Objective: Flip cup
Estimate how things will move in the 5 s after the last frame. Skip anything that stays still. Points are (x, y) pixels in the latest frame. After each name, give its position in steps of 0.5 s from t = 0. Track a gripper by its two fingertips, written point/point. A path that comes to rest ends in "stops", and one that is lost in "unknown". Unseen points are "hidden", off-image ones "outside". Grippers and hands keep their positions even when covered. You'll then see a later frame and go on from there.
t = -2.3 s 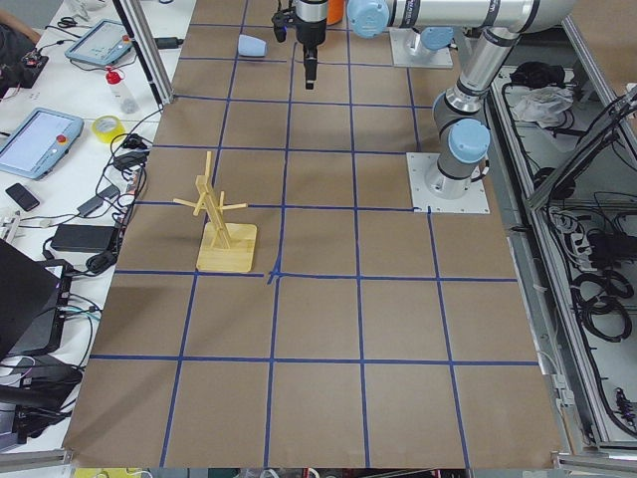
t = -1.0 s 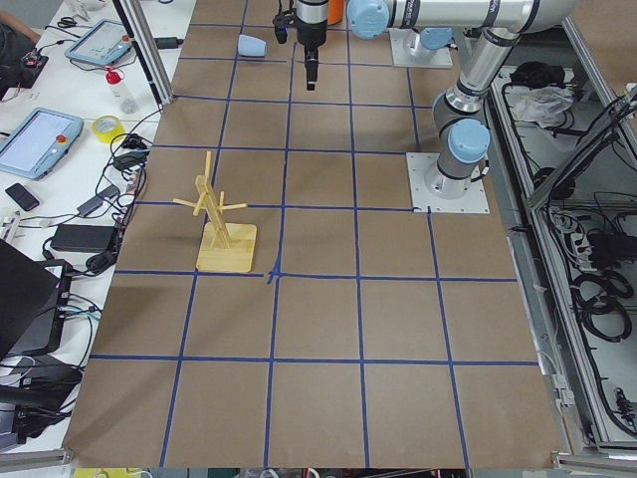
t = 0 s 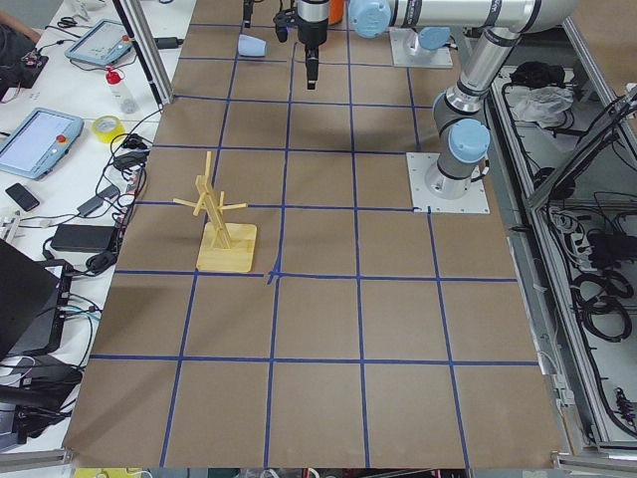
light blue cup: (252, 46) (252, 46) (252, 46) (252, 46) (252, 46) (251, 44) (255, 43) (260, 52) (266, 75) (271, 91) (276, 99)
robot's right gripper: (248, 30)/(251, 16) (247, 40)/(250, 27) (245, 49)/(248, 36) (247, 54)/(249, 42) (247, 55)/(250, 46) (247, 52)/(248, 48) (247, 46)/(248, 42) (257, 60)/(256, 56) (269, 83)/(266, 79) (274, 100)/(269, 96) (282, 108)/(275, 106)

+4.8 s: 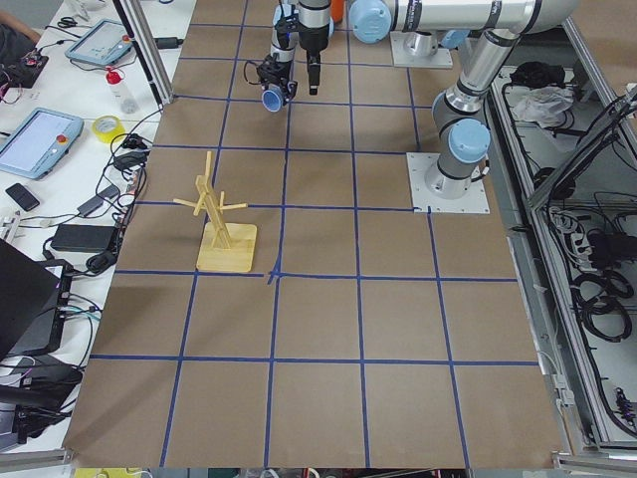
light blue cup: (274, 98) (278, 101) (283, 105) stops
robot's left gripper: (313, 96)/(311, 77) (313, 98)/(311, 79) (312, 98)/(311, 79) (312, 99)/(311, 80) (312, 98)/(310, 80) (312, 99)/(311, 81) (315, 103)/(313, 85) (300, 109)/(299, 89) (281, 113)/(280, 90) (277, 119)/(276, 95) (279, 119)/(278, 96)
robot's right gripper: (279, 106)/(273, 103) (284, 110)/(277, 109) (287, 112)/(280, 111) (288, 112)/(282, 111) (296, 113)/(277, 110) (296, 103)/(273, 100) (297, 63)/(274, 60) (308, 22)/(286, 19) outside outside outside

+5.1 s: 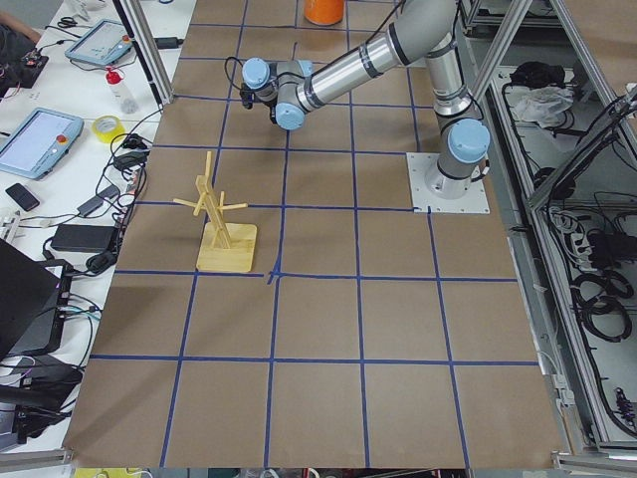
light blue cup: (284, 109) (284, 109) (273, 113) (262, 118) (253, 128) (247, 144) (241, 161) stops
robot's left gripper: (279, 119)/(278, 96) (283, 116)/(282, 95) (282, 107)/(282, 99) (267, 107)/(267, 106) (247, 120)/(247, 119) (238, 143)/(238, 142) (243, 153)/(243, 152) (242, 155)/(245, 147) (244, 138)/(250, 120) (271, 101)/(273, 82) (303, 84)/(301, 65)

